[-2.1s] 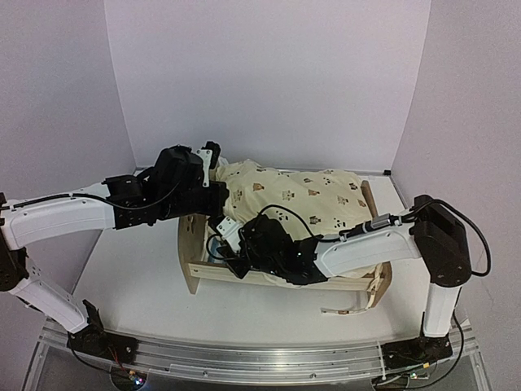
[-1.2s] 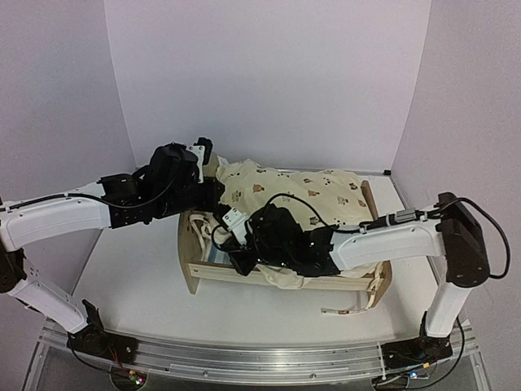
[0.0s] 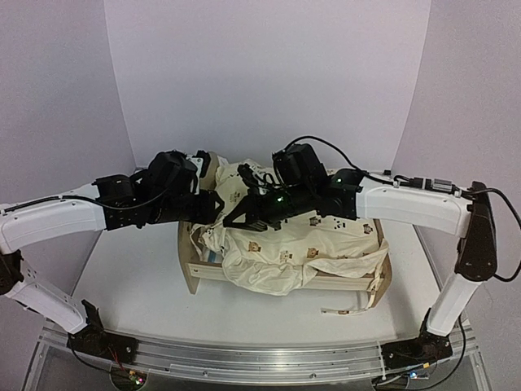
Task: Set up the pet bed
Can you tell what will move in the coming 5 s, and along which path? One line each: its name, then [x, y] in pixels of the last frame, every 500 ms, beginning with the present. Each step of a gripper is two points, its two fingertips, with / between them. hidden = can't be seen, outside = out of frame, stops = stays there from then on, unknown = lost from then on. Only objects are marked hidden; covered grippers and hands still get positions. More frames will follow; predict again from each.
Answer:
robot's left gripper: [208, 205]/[223, 206] [212, 217]/[227, 219] [204, 226]/[216, 228] [213, 246]/[222, 249] [221, 245]/[223, 245] [219, 238]/[222, 239] [218, 233]/[222, 234] [212, 232]/[216, 233] [208, 232]/[212, 233] [208, 226]/[212, 226] [207, 222]/[211, 223]
robot's right gripper: [226, 223]/[226, 223] [223, 236]/[223, 236] [229, 222]/[229, 222] [228, 221]/[228, 221] [226, 224]/[226, 224] [235, 241]/[246, 244] [226, 296]/[233, 293] [236, 273]/[245, 268] [242, 239]/[253, 234] [220, 256]/[228, 247] [208, 257]/[217, 245]

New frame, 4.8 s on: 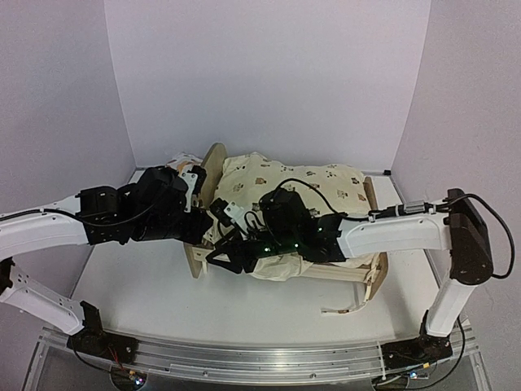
robot's left gripper: [208, 223]/[212, 224] [206, 220]/[210, 221] [205, 219]/[209, 219] [204, 218]/[208, 218] [195, 212]/[209, 214] [183, 227]/[205, 232] [178, 258]/[202, 263] [183, 264]/[202, 268] [185, 247]/[199, 250] [183, 241]/[200, 246] [172, 223]/[193, 227]
robot's right gripper: [209, 258]/[217, 246] [209, 248]/[218, 236] [207, 248]/[213, 240] [204, 237]/[205, 236] [212, 232]/[212, 232] [228, 216]/[228, 216] [241, 239]/[241, 239] [257, 250]/[257, 250] [244, 267]/[255, 264] [218, 297]/[226, 291] [217, 294]/[226, 288]

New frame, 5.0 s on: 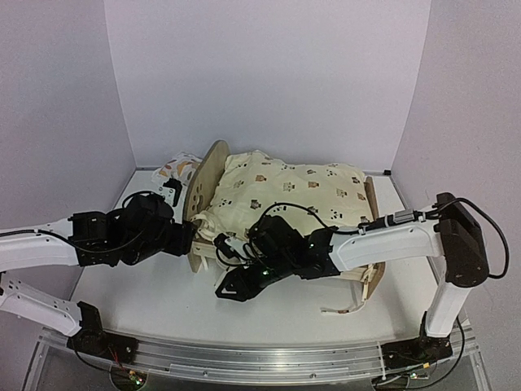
robot's left gripper: [173, 224]/[195, 230] [176, 215]/[191, 219] [185, 210]/[191, 212] [188, 211]/[190, 211] [189, 211]/[191, 212] [189, 211]/[191, 211] [189, 210]/[191, 211] [189, 210]/[190, 211] stops
robot's right gripper: [218, 294]/[226, 289] [218, 294]/[226, 289] [218, 296]/[226, 291] [215, 303]/[222, 295] [209, 299]/[218, 287] [200, 275]/[212, 264] [196, 270]/[211, 257] [209, 271]/[223, 259] [201, 262]/[213, 253] [201, 254]/[212, 248] [203, 250]/[204, 250]

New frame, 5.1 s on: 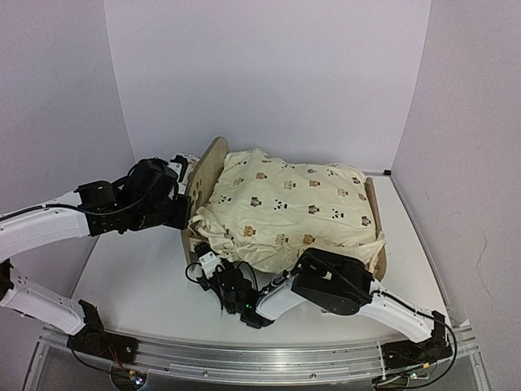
wooden pet bed frame: [284, 216] [284, 218] [285, 219] [286, 219] [291, 217] stops
robot's left gripper: [188, 207]/[190, 207] [188, 210]/[190, 210] [188, 215]/[190, 216] [188, 216]/[190, 216] [195, 210]/[197, 210] [191, 216]/[204, 218] [169, 239]/[190, 239] [190, 279]/[203, 281] [206, 297]/[214, 299] [208, 309]/[208, 309] [206, 299]/[206, 299]
robot's right gripper: [204, 251]/[204, 251] [202, 273]/[202, 273] [196, 302]/[196, 302] [199, 310]/[200, 310] [202, 312]/[202, 312] [206, 324]/[206, 323] [205, 333]/[205, 332] [201, 333]/[202, 333] [201, 333]/[201, 332] [198, 337]/[203, 329] [222, 346]/[237, 323]

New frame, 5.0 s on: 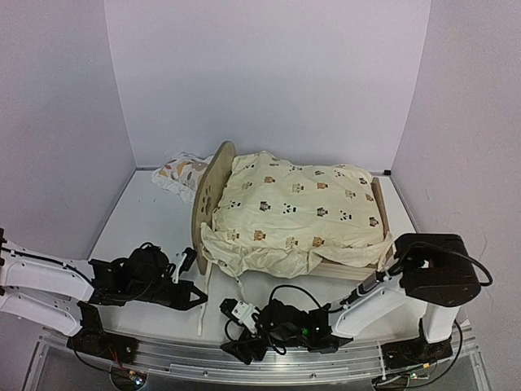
robot's left gripper: [206, 299]/[206, 299] [204, 297]/[204, 297] [204, 298]/[204, 298] [204, 298]/[204, 298] [204, 295]/[204, 295] [203, 293]/[203, 293] [197, 287]/[197, 287] [196, 285]/[196, 285] [200, 286]/[200, 286] [201, 286]/[201, 286] [188, 269]/[188, 269]
robot's right gripper: [222, 346]/[237, 323] [257, 348]/[274, 322] [284, 325]/[300, 298] [242, 321]/[255, 299] [217, 295]/[228, 279] [215, 284]/[215, 284] [205, 249]/[205, 249] [230, 234]/[230, 234] [213, 262]/[213, 262] [216, 280]/[216, 280] [202, 258]/[202, 258]

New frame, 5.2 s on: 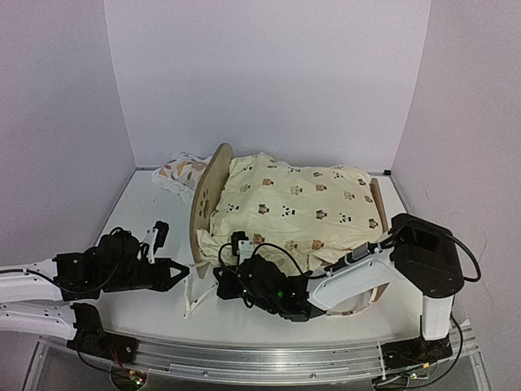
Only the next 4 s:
robot's left gripper: [187, 271]/[187, 271] [200, 284]/[200, 284] [209, 292]/[213, 292] [194, 299]/[210, 300] [177, 304]/[193, 306] [177, 314]/[191, 315] [184, 316]/[194, 318] [187, 316]/[187, 316] [184, 301]/[184, 301]
robot's right gripper: [216, 270]/[216, 270] [225, 279]/[225, 279] [224, 279]/[224, 279] [223, 284]/[223, 284] [223, 284]/[223, 284] [223, 283]/[223, 283] [223, 282]/[223, 282] [225, 284]/[225, 284] [222, 284]/[227, 283]

